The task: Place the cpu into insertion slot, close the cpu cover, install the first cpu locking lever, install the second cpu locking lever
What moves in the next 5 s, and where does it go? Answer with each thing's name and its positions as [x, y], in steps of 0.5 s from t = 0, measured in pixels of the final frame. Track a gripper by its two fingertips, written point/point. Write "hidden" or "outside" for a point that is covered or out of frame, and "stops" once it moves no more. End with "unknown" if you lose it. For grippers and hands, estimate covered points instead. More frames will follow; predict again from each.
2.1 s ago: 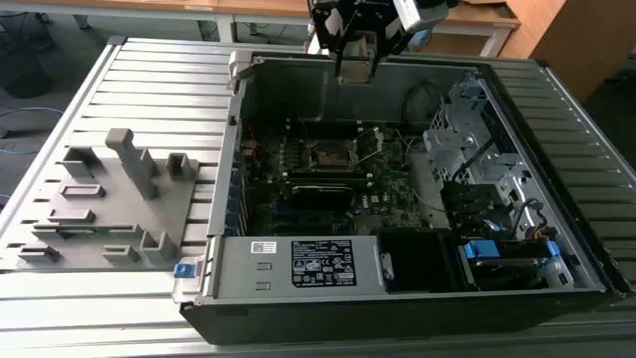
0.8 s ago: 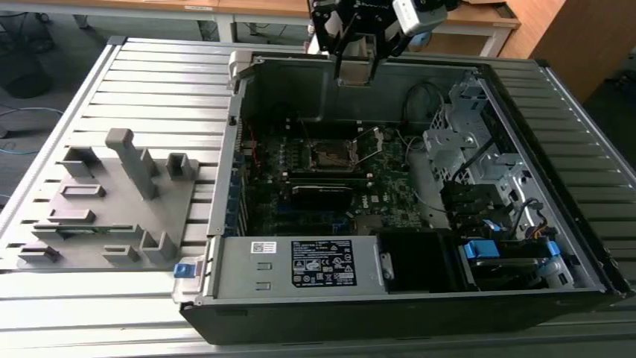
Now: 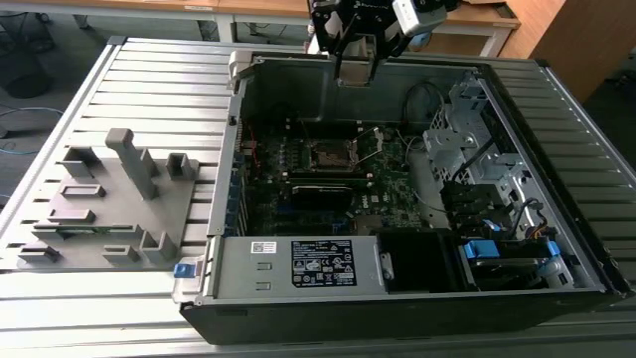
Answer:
square silver CPU: [355, 74] [355, 75] [354, 75] [354, 76] [354, 77] [353, 79] [353, 80] [353, 82] stops

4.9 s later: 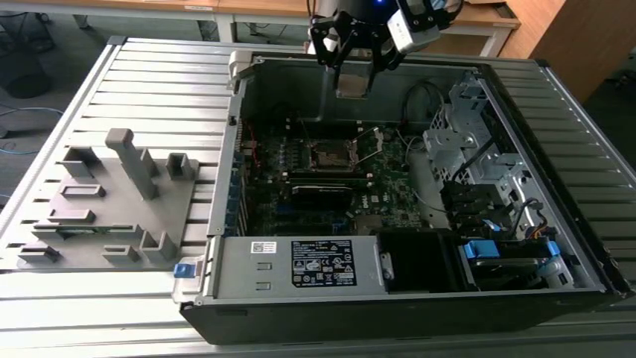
square silver CPU: [352, 87] [351, 88] [351, 90] [351, 91] [351, 91] [351, 91] [351, 91] [351, 93] [350, 95] [349, 97] [347, 100]
gripper: [366, 88]/[338, 88] [365, 89]/[338, 89] [365, 91]/[338, 91] [365, 92]/[338, 91] [365, 92]/[338, 92] [365, 92]/[338, 92] [365, 92]/[338, 92] [364, 95]/[337, 95] [364, 98]/[337, 97] [363, 100]/[336, 100] [361, 103]/[335, 103]

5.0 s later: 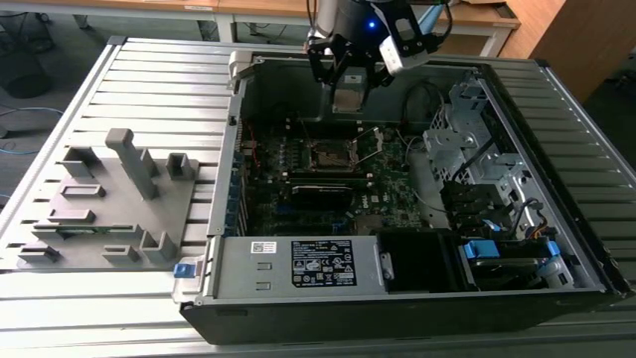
square silver CPU: [347, 100] [346, 103] [346, 104] [345, 106] [345, 110] [344, 115] [344, 118] [344, 120] [344, 123] [342, 126] [341, 128]
gripper: [361, 103]/[335, 103] [361, 105]/[335, 105] [361, 105]/[334, 105] [360, 108]/[334, 108] [359, 112]/[334, 112] [359, 116]/[333, 117] [359, 118]/[333, 118] [359, 121]/[334, 121] [358, 124]/[333, 125] stops

